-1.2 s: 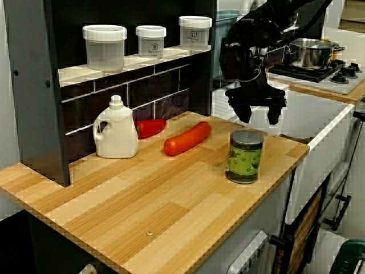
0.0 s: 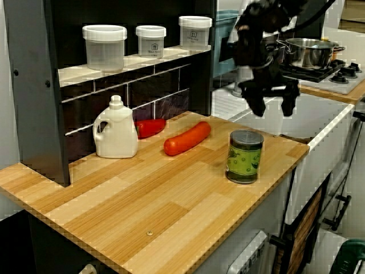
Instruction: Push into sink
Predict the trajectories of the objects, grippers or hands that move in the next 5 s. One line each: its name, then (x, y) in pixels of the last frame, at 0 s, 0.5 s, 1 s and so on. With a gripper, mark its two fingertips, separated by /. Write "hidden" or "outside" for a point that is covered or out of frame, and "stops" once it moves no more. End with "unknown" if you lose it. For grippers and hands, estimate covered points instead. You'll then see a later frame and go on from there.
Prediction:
black robot gripper: (260, 116)/(287, 115) (269, 103)/(299, 102) (277, 90)/(310, 90) (284, 90)/(321, 90) (290, 100)/(331, 100) (294, 113)/(339, 114) (290, 142)/(338, 143) (268, 154)/(314, 157) (245, 167)/(291, 170) (228, 176)/(271, 180) (214, 184)/(254, 187)

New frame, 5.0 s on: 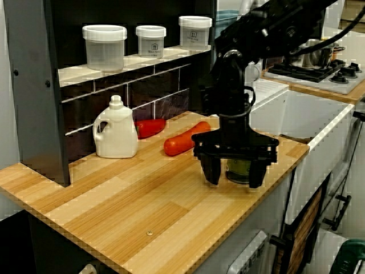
green can: (245, 156) (248, 146) (251, 139) (257, 136) (256, 135) (254, 133) (252, 131) (249, 121) (248, 114) hidden hidden
black robot gripper: (214, 184)/(254, 187) (201, 167)/(237, 171) (197, 154)/(229, 159) (204, 149)/(236, 153) (213, 147)/(245, 151) (222, 145)/(255, 149) (232, 143)/(265, 148) (230, 128)/(262, 133) (229, 115)/(259, 120) (229, 107)/(256, 111) (228, 98)/(253, 102)

